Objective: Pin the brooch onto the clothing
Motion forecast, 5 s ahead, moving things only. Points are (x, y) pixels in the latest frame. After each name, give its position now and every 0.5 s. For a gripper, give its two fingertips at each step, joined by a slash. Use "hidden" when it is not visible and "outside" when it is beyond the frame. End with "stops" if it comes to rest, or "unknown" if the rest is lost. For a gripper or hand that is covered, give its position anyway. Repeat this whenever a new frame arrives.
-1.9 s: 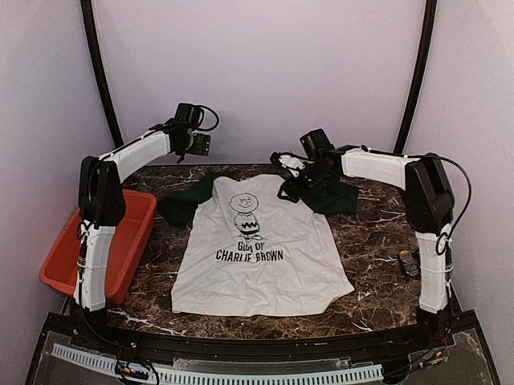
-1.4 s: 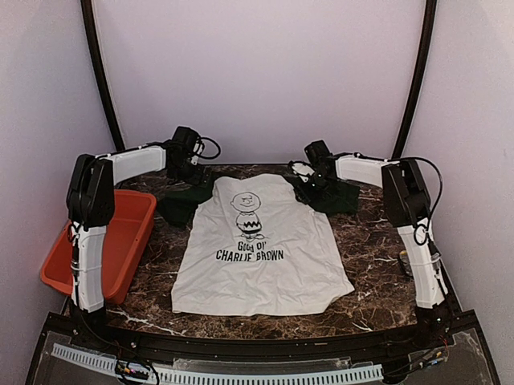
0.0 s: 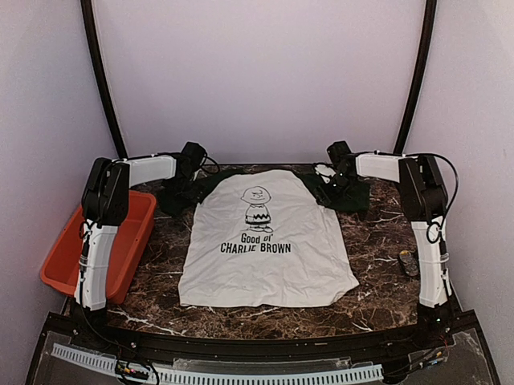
robot's left gripper: (170, 185)/(193, 197) (163, 184)/(186, 195) (175, 146)/(199, 155) (211, 189)/(224, 203) (215, 199)/(225, 213) (218, 204)/(222, 212) (217, 207)/(218, 209) (212, 208)/(213, 209) (212, 207)/(212, 208) (201, 194)/(210, 209) (197, 176)/(221, 190)
robot's right gripper: (319, 203)/(333, 194) (321, 197)/(334, 189) (315, 178)/(324, 167) (303, 193)/(309, 181) (300, 199)/(304, 187) (299, 207)/(303, 196) (301, 204)/(301, 202) (304, 201)/(304, 201) (305, 199)/(305, 199) (309, 196)/(313, 185) (349, 198)/(366, 192)

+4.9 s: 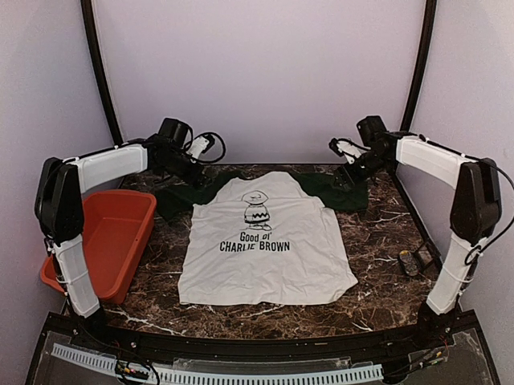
robot's left gripper: (192, 167)/(213, 182) (206, 198)/(233, 212) (211, 195)/(240, 211) (210, 193)/(239, 211) (211, 192)/(240, 211) (212, 188)/(242, 210) (211, 186)/(241, 209) stops
robot's right gripper: (333, 186)/(348, 177) (383, 237)/(404, 231) (391, 246)/(410, 241) (398, 227)/(419, 222) (418, 225)/(438, 226) (416, 235)/(432, 237) (422, 234)/(433, 236) (421, 237)/(430, 238) stops

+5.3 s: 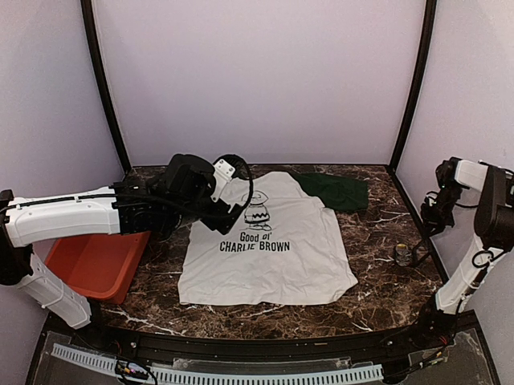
robot's right gripper: (424, 235)/(427, 236) (421, 231)/(424, 232) (419, 227)/(422, 228) (417, 223)/(425, 224) (416, 231)/(424, 232) (417, 219)/(432, 222) (415, 171)/(443, 175) (399, 172)/(424, 179) (383, 228)/(410, 225) (387, 242)/(409, 238) (388, 244)/(408, 243)

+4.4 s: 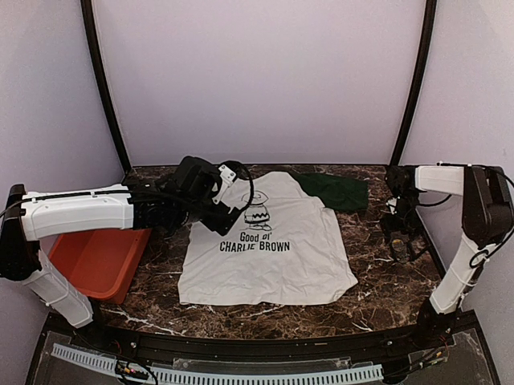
round brooch: (398, 245) (398, 245) (398, 245) (398, 245) (398, 245) (396, 239) (375, 205) (323, 162) (311, 175) (302, 189) (290, 199)
robot's left gripper: (208, 190)/(237, 213) (209, 190)/(237, 213) (209, 190)/(237, 213) (209, 190)/(238, 213) (209, 191)/(238, 213) (209, 191)/(238, 213) (208, 188)/(236, 209) (212, 153)/(230, 183) (262, 158)/(260, 191) (277, 151)/(267, 180) (286, 168)/(273, 183)
robot's right gripper: (387, 242)/(410, 238) (388, 243)/(408, 241) (389, 246)/(406, 246) (388, 246)/(404, 246) (390, 245)/(402, 245) (391, 242)/(403, 242) (369, 207)/(380, 207) (312, 168)/(314, 165) (315, 179)/(309, 176) (304, 196)/(298, 193) (290, 210)/(285, 208)

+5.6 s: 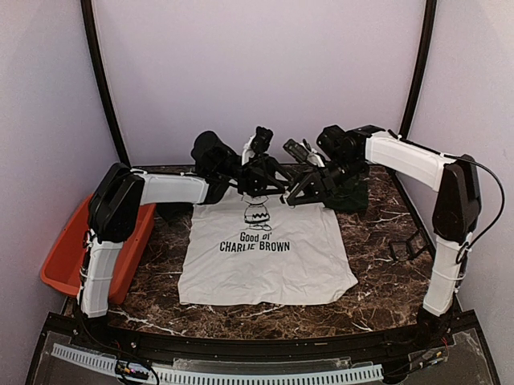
round brooch: (285, 198) (285, 198) (287, 198) (289, 197) (292, 197) (292, 193) (284, 176) (265, 167) (244, 172) (245, 177) (246, 180)
robot's left gripper: (293, 183)/(285, 191) (293, 185)/(285, 191) (293, 186)/(285, 192) (293, 189)/(288, 193) (292, 189)/(289, 191) (293, 195)/(292, 196) (280, 163)/(280, 163) (264, 152)/(264, 153) (236, 169)/(236, 169) (237, 174)/(237, 174) (239, 175)/(239, 176)
robot's right gripper: (288, 202)/(283, 201) (288, 203)/(283, 202) (290, 200)/(285, 199) (290, 199)/(285, 198) (291, 198)/(285, 197) (295, 193)/(289, 191) (307, 191)/(310, 178) (298, 167)/(306, 159) (273, 177)/(276, 172) (255, 181)/(255, 176) (255, 185)/(253, 180)

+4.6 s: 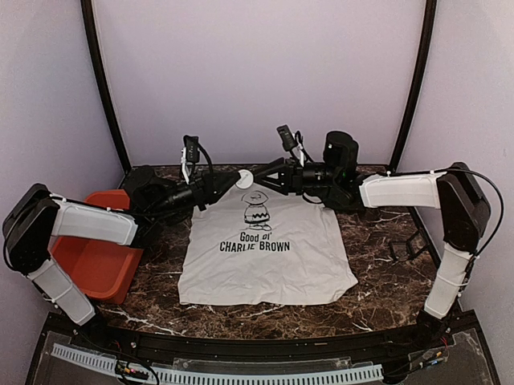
robot's left gripper: (238, 174)/(238, 175) (239, 176)/(240, 176) (241, 177)/(241, 177) (241, 177)/(241, 177) (241, 177)/(241, 177) (240, 175)/(242, 178) (245, 183)/(246, 184) (247, 184)/(247, 184) stops

